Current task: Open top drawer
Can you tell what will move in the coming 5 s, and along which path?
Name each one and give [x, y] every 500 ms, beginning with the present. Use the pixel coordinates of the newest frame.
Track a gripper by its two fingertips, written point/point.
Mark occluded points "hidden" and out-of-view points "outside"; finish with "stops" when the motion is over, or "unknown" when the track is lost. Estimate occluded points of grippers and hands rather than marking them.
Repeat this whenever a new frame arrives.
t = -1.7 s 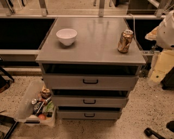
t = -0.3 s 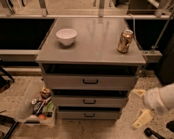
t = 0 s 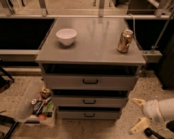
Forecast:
white gripper with yellow fingers: [129, 133]/[131, 100] [128, 133]/[131, 101] [120, 120]/[126, 90] [111, 104]/[120, 77] [105, 99]/[117, 74] [99, 94]/[114, 71] [97, 91]/[113, 70] [98, 89]/[112, 70] [100, 85]/[111, 71] [102, 81]/[109, 72] [103, 80]/[108, 73]

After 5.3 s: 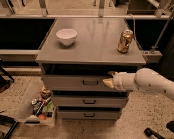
white gripper with yellow fingers: [103, 80]/[108, 73] [103, 80]/[108, 73] [103, 80]/[108, 73] [103, 81]/[108, 74] [103, 81]/[108, 75] [103, 82]/[107, 75] [103, 82]/[107, 76] [103, 83]/[107, 77] [103, 84]/[106, 78] stops

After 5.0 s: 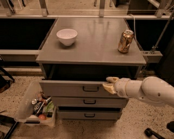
white gripper with yellow fingers: [103, 85]/[106, 79] [102, 86]/[105, 80] [102, 87]/[105, 81] [103, 87]/[104, 83] [103, 86]/[104, 84] [103, 87]/[103, 85] [103, 88]/[103, 86] [101, 90]/[105, 84] [98, 97]/[111, 80] [95, 102]/[115, 77] [96, 100]/[116, 76]

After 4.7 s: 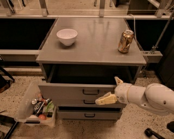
white gripper with yellow fingers: [95, 102]/[115, 77] [96, 99]/[116, 75] [95, 98]/[116, 75] [95, 99]/[117, 77] [96, 98]/[117, 78] [98, 95]/[115, 79] [101, 91]/[111, 81] [101, 92]/[109, 83] [101, 92]/[109, 83] [102, 93]/[108, 85] [102, 96]/[107, 88]

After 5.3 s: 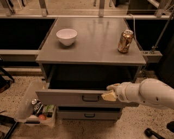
grey top drawer: [91, 85] [90, 87] [91, 88] [91, 88] [91, 90] [90, 91] [90, 93] [90, 96] stops
white gripper with yellow fingers: [101, 96]/[107, 88] [101, 99]/[107, 91] [102, 101]/[107, 93] [102, 102]/[108, 94] [102, 106]/[108, 97] [102, 109]/[109, 100] [102, 113]/[109, 103] [103, 119]/[110, 108] [102, 121]/[110, 110] [102, 121]/[110, 110] [101, 124]/[116, 107]

